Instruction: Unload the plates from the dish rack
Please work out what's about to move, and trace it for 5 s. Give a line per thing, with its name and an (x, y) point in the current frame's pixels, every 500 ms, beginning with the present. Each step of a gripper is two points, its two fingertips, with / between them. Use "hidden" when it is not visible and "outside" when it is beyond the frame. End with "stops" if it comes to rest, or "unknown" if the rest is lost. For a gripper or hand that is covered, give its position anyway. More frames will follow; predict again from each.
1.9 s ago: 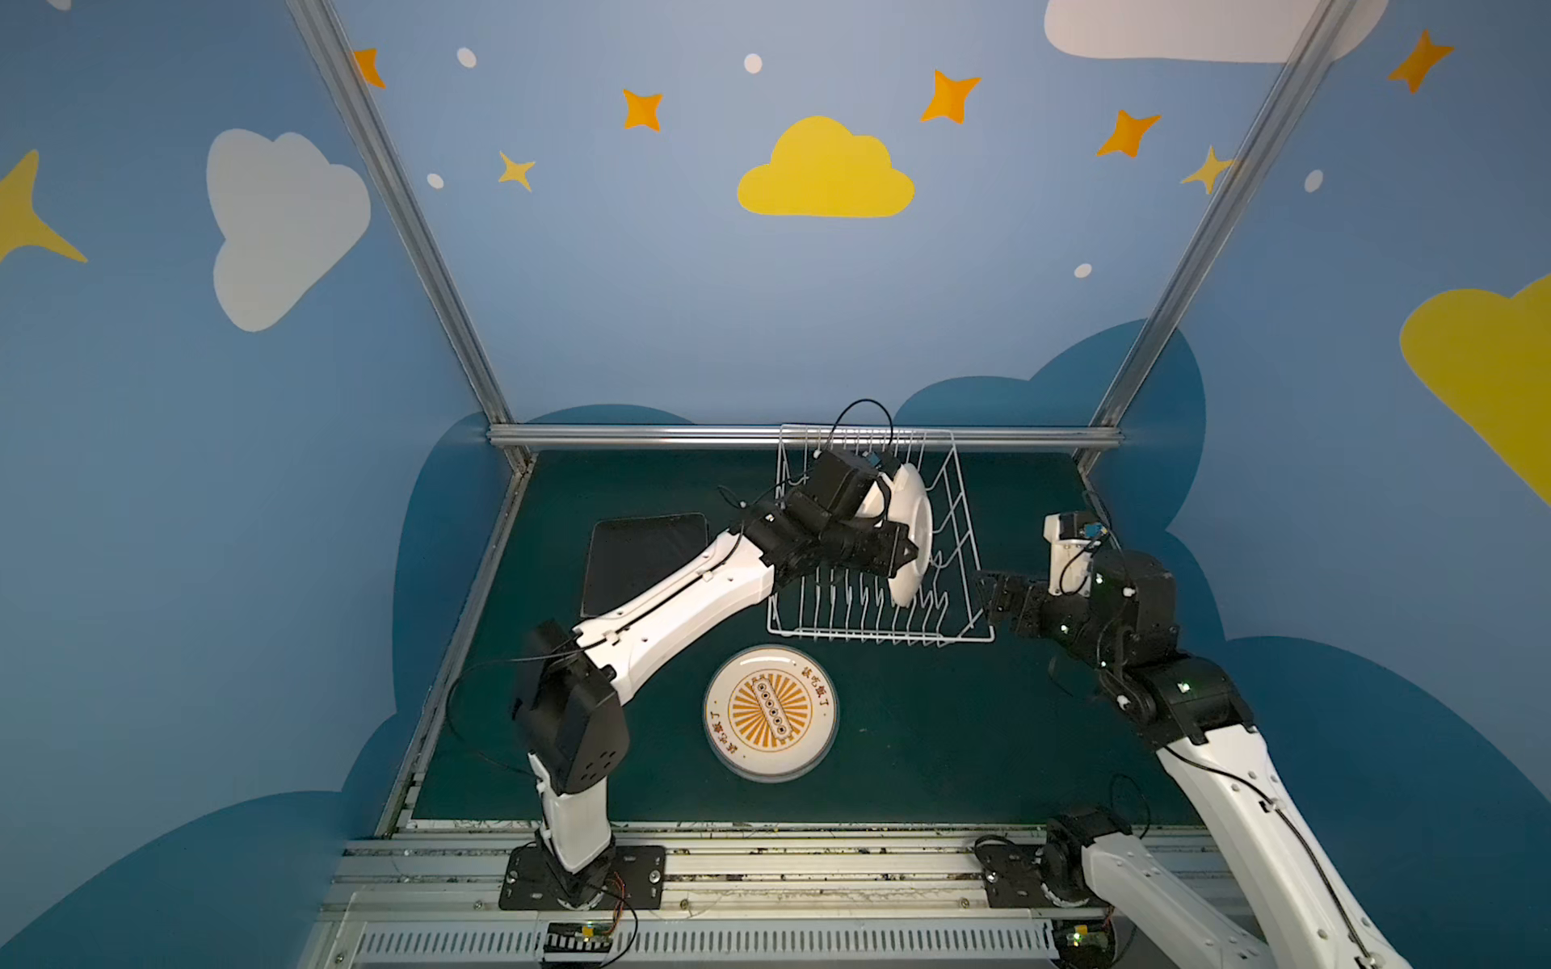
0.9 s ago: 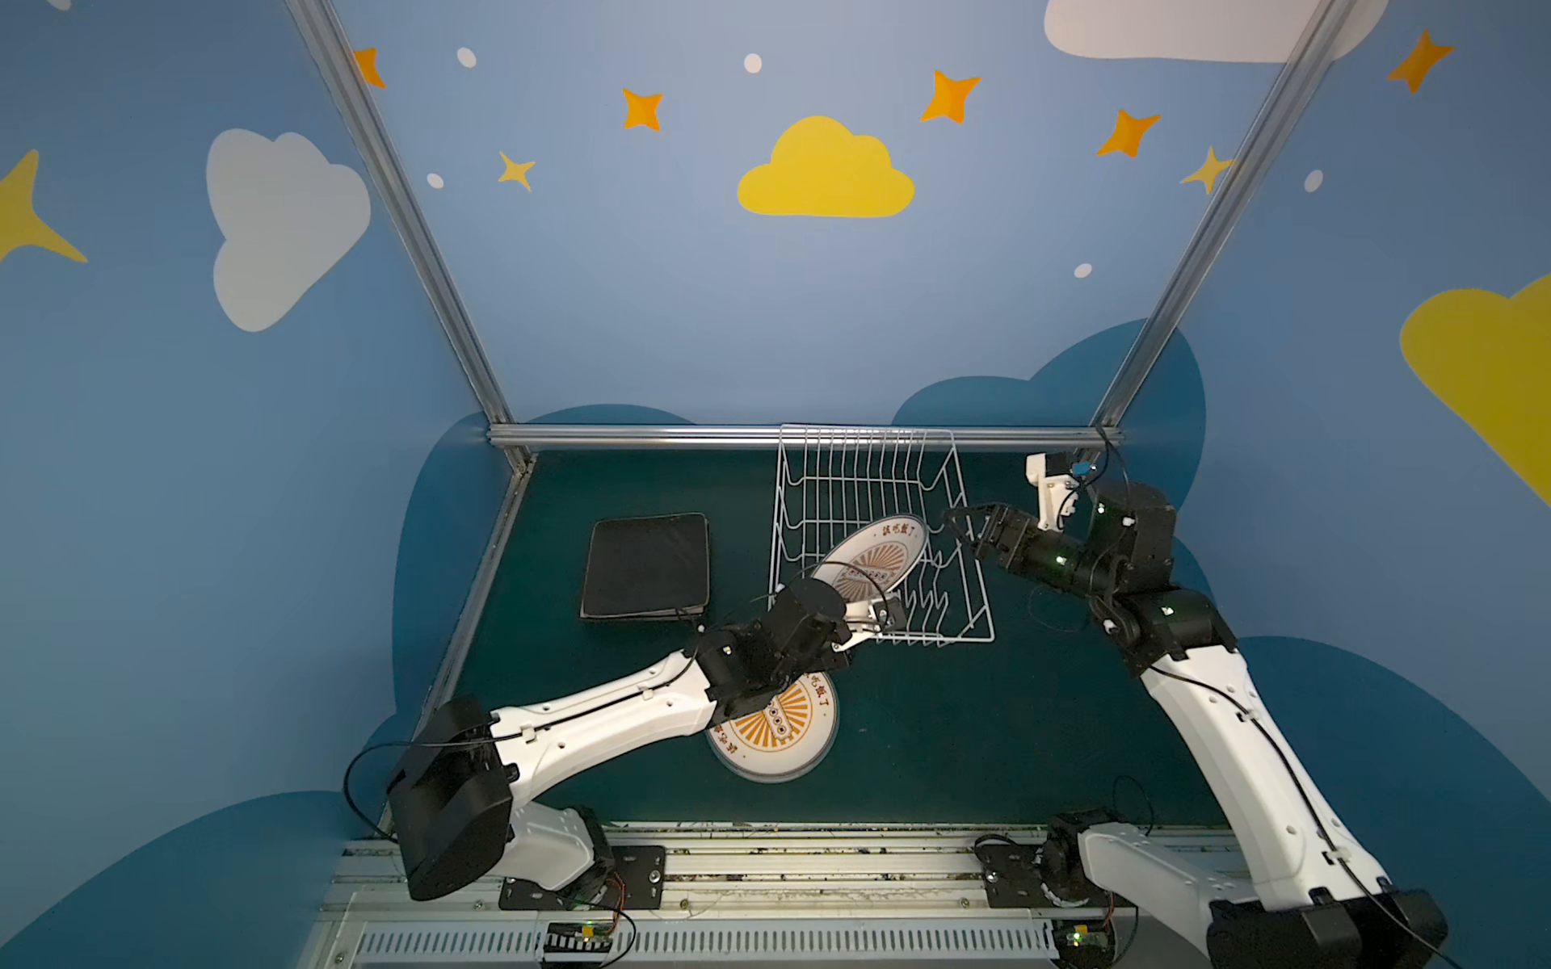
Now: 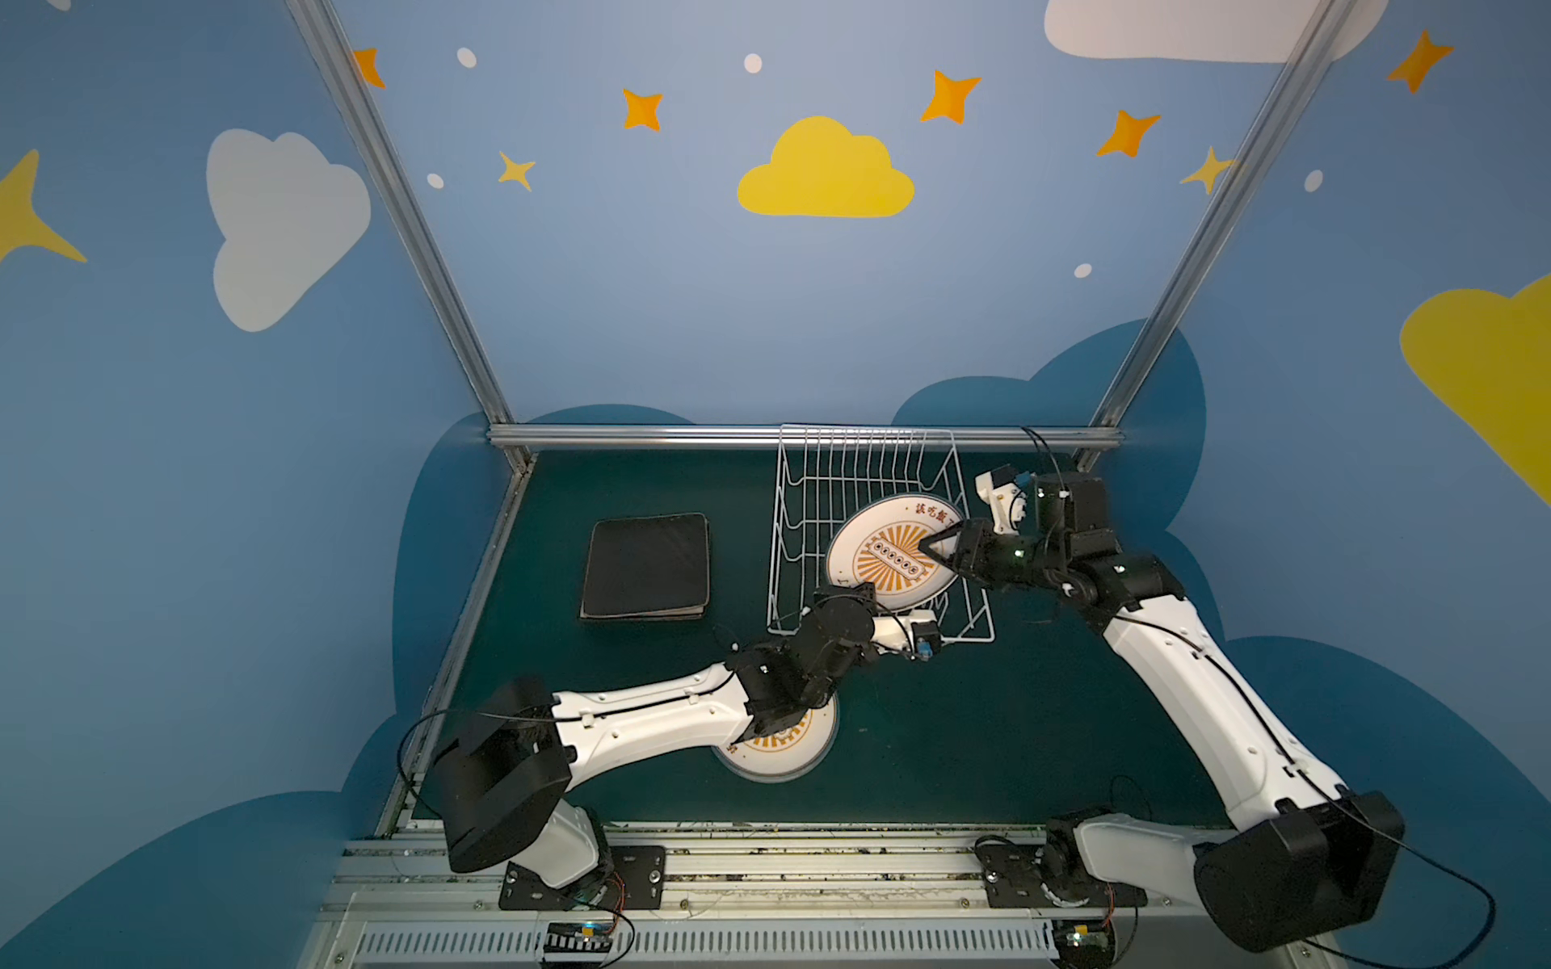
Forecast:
white plate with orange sunburst: (897, 552) (894, 543) (906, 533) (916, 535) (914, 529) (904, 535) (897, 535) (895, 532) (885, 536) (850, 547) (786, 608)
left gripper: (872, 594)/(868, 584) (870, 581)/(868, 572) (858, 591)/(846, 560) (809, 589)/(817, 562) (832, 579)/(840, 559) (875, 555)/(882, 545) (875, 550)/(882, 543) (871, 546)/(877, 539) (861, 549)/(866, 542) (826, 560)/(830, 553) (762, 617)/(764, 610)
right gripper: (919, 543)/(928, 557) (926, 543)/(931, 550) (938, 533)/(943, 540) (948, 535)/(952, 543) (948, 529)/(953, 536) (938, 533)/(943, 540) (928, 533)/(933, 540) (926, 529)/(931, 537) (926, 528)/(932, 543) (936, 543)/(943, 567) (937, 580)/(946, 604)

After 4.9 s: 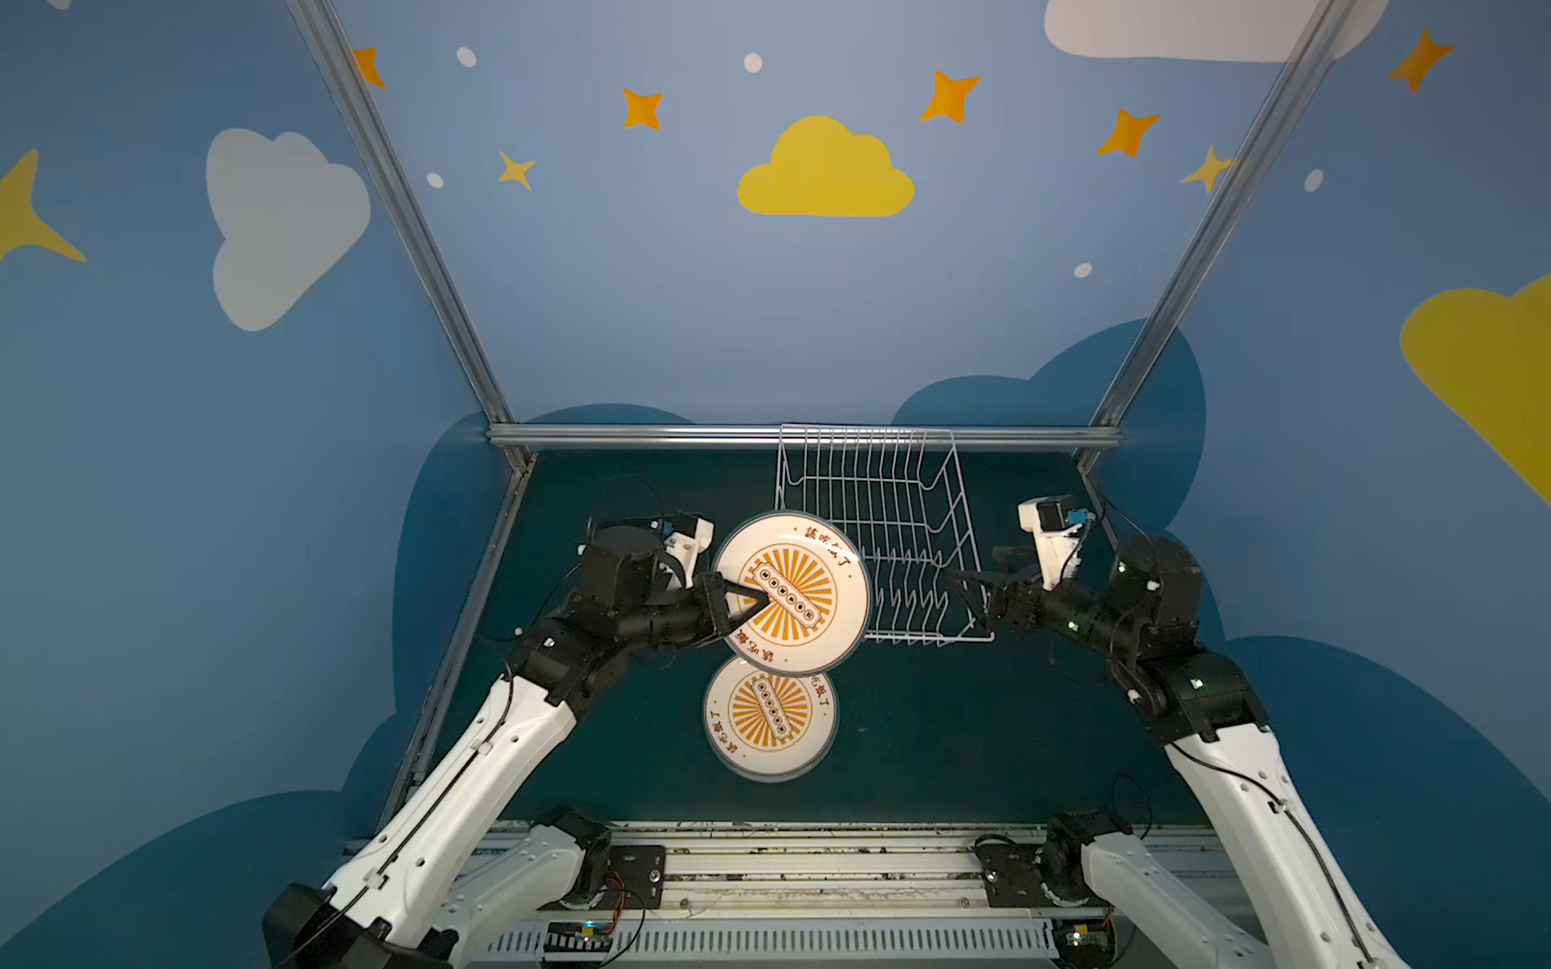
white plate with orange sunburst: (790, 594) (769, 665) (755, 719) (767, 710) stops
left gripper: (766, 603)/(768, 596) (744, 672)/(747, 666) (730, 724)/(733, 719) (743, 714)/(751, 707) (740, 705)/(760, 694) (735, 691)/(754, 682) (732, 669)/(739, 656) (696, 663)/(703, 638) (667, 648)/(673, 619) (657, 632)/(657, 607) (655, 627)/(653, 603)
right gripper: (938, 577)/(948, 601) (932, 594)/(942, 617) (928, 608)/(937, 629) (926, 605)/(935, 627) (925, 601)/(935, 625) (924, 601)/(934, 625) (940, 603)/(948, 627) (992, 617)/(991, 641) (1021, 618)/(1016, 643) (1010, 604)/(1006, 628) (1002, 597)/(1000, 621)

